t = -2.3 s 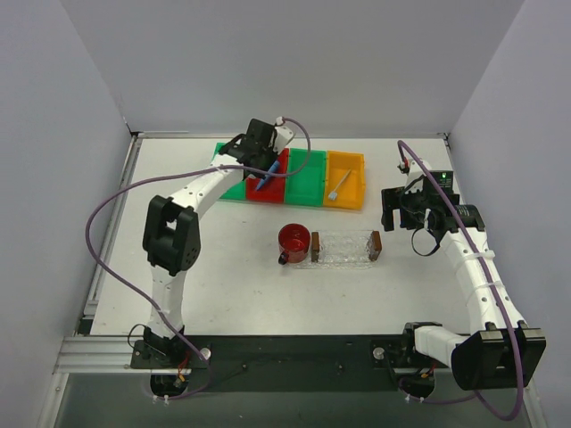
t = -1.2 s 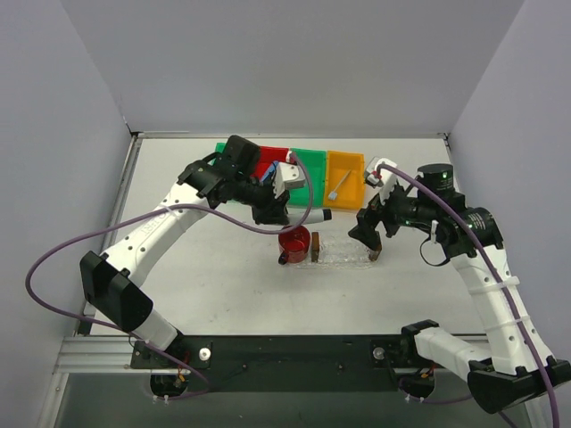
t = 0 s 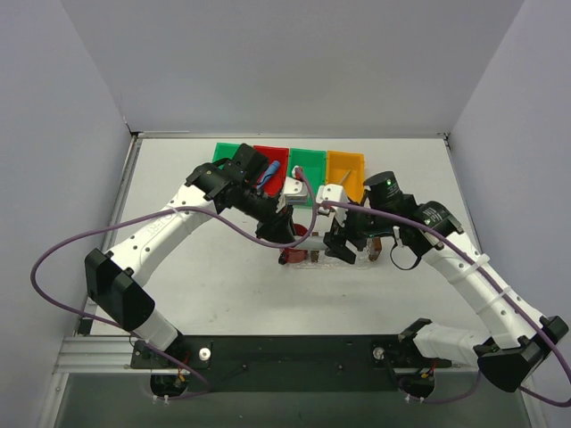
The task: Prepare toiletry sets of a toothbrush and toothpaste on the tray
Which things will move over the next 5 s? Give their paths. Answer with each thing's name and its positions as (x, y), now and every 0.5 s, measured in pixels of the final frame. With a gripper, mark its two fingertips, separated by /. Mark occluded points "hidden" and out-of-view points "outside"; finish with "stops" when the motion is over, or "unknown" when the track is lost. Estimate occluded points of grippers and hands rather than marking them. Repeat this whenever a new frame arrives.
white toothpaste tube: (308, 243) (308, 243) (309, 239) (312, 218) (307, 208) (302, 208) (300, 205) (295, 189) (284, 163) (273, 165) (270, 167)
robot's left gripper: (296, 241)/(296, 244) (296, 241)/(296, 244) (295, 227)/(293, 242) (273, 192)/(275, 211) (275, 181)/(278, 203) (280, 185)/(279, 209) (288, 198)/(285, 220) (285, 187)/(284, 210) (291, 171)/(289, 197) (293, 161)/(291, 187) (293, 165)/(292, 179)
robot's right gripper: (325, 252)/(331, 227) (326, 248)/(328, 238) (328, 248)/(331, 238) (334, 228)/(338, 219) (328, 224)/(330, 217) (324, 225)/(325, 218) (324, 224)/(325, 217) (319, 207)/(320, 200) (304, 188)/(305, 182) (298, 191)/(298, 185) (295, 194)/(295, 189)

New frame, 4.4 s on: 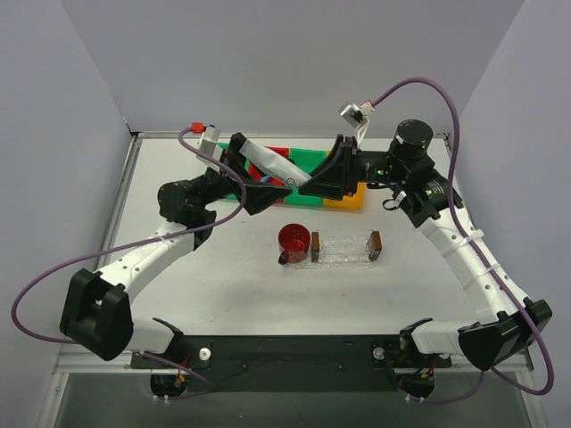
white toothpaste tube: (273, 165) (270, 167) (272, 167) (286, 183) (301, 199) (313, 212) (314, 212) (318, 208) (327, 202) (341, 207) (355, 212)
robot's left gripper: (293, 161)/(291, 187) (293, 163)/(291, 180) (294, 172)/(293, 175) (302, 175)/(302, 180) (314, 210)/(314, 214) (320, 216)/(320, 221) (320, 217)/(321, 221) (320, 207)/(321, 223) (295, 183)/(300, 204) (263, 175)/(275, 192) (247, 177)/(261, 191)
robot's right gripper: (299, 190)/(299, 185) (295, 194)/(295, 189) (295, 194)/(296, 188) (304, 207)/(310, 191) (315, 199)/(325, 178) (305, 201)/(314, 182) (304, 197)/(306, 193) (309, 193)/(310, 190) (322, 188)/(324, 185) (353, 191)/(356, 189) (362, 202)/(365, 201)

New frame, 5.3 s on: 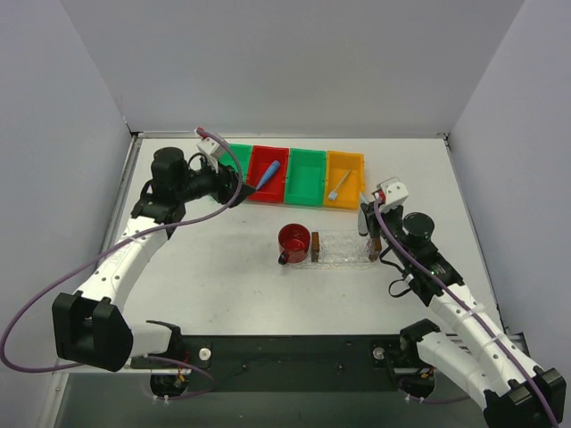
white toothpaste tube: (364, 215) (365, 217) (363, 222) (364, 225) (364, 226) (364, 227) (363, 229) (362, 232) stops
robot's left gripper: (241, 176)/(255, 188) (225, 175)/(240, 185) (220, 176)/(236, 185) (219, 180)/(234, 189) (218, 180)/(233, 189) (218, 181)/(233, 190) (215, 181)/(231, 190) (214, 182)/(229, 191) stops
robot's right gripper: (362, 204)/(365, 203) (364, 206)/(367, 204) (362, 213)/(365, 212) (363, 215)/(366, 214) (364, 216)/(367, 214) (365, 216)/(368, 215) (363, 219)/(366, 218) (362, 224)/(365, 222) (362, 226)/(366, 225) (361, 226)/(370, 222) (362, 226)/(376, 221)

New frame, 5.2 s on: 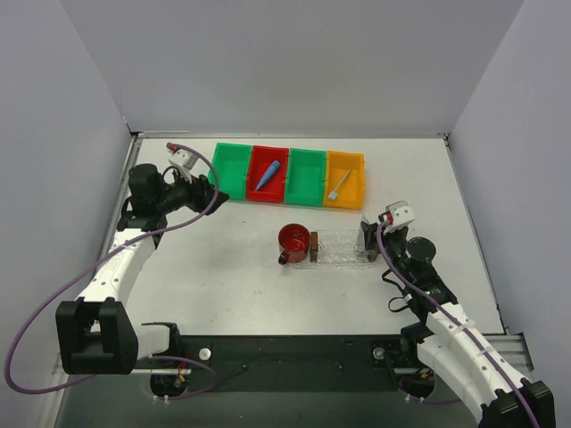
robot's left gripper: (214, 186)/(229, 195) (214, 185)/(229, 194) (208, 170)/(226, 182) (192, 165)/(217, 177) (184, 174)/(209, 183) (188, 163)/(214, 171) (202, 163)/(227, 173) (228, 159)/(249, 170) (249, 149)/(264, 159) (257, 152)/(268, 161) (261, 163)/(272, 172)
robot's right gripper: (363, 221)/(378, 216) (365, 210)/(383, 203) (370, 199)/(392, 190) (373, 191)/(405, 180) (367, 198)/(397, 189) (368, 198)/(398, 189) (373, 202)/(405, 193) (378, 202)/(409, 193) (380, 201)/(411, 194) stops

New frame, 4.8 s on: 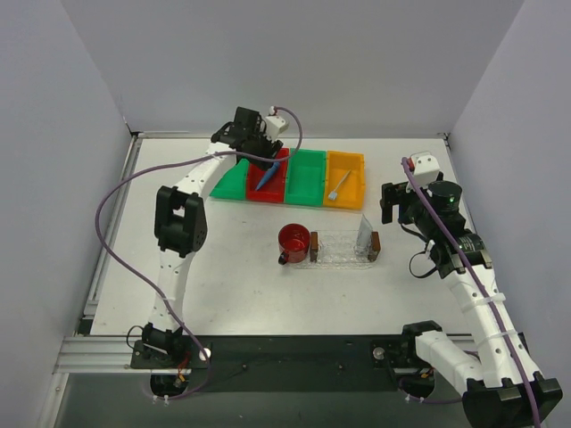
blue toothpaste tube: (269, 174) (268, 174) (267, 175) (268, 175) (268, 175) (266, 173) (266, 153) (276, 161) (297, 193) (311, 210) (314, 216)
robot's left gripper: (261, 156)/(272, 166) (262, 168)/(273, 178) (264, 172)/(275, 183) (264, 171)/(273, 182) (267, 178)/(271, 181) (266, 173)/(269, 177) (260, 150)/(264, 153) (275, 155)/(278, 159) (301, 190)/(302, 195) (315, 210)/(315, 215) (318, 214)/(318, 219)
robot's right gripper: (382, 201)/(413, 194) (383, 201)/(414, 194) (384, 201)/(414, 194) (384, 202)/(414, 195) (383, 202)/(413, 195) (384, 202)/(414, 195) (383, 202)/(412, 196) (371, 203)/(400, 191) (343, 201)/(359, 185) (324, 222)/(334, 201) (325, 216)/(330, 206)

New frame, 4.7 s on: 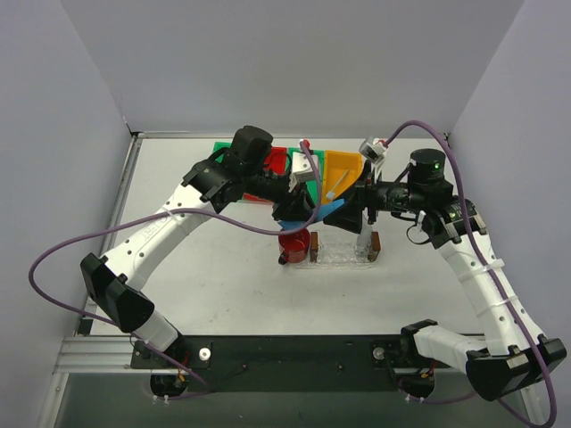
blue toothpaste tube: (313, 216) (314, 217) (317, 214) (324, 191) (321, 180) (318, 180) (316, 181) (317, 187) (313, 206) (317, 226) (324, 228)
robot's left gripper: (317, 213)/(317, 219) (317, 215)/(317, 221) (313, 202)/(314, 223) (282, 173)/(290, 196) (289, 168)/(295, 191) (293, 171)/(295, 191) (299, 182)/(299, 184) (296, 187)/(296, 187) (294, 210)/(294, 210) (297, 221)/(297, 221) (303, 222)/(303, 222)
robot's right gripper: (324, 219)/(332, 203) (325, 214)/(328, 208) (327, 212)/(330, 207) (343, 188)/(347, 183) (343, 177)/(346, 172) (340, 175)/(342, 171) (338, 176)/(340, 173) (338, 190)/(349, 177) (332, 211)/(346, 186) (317, 229)/(327, 205) (310, 233)/(316, 216)

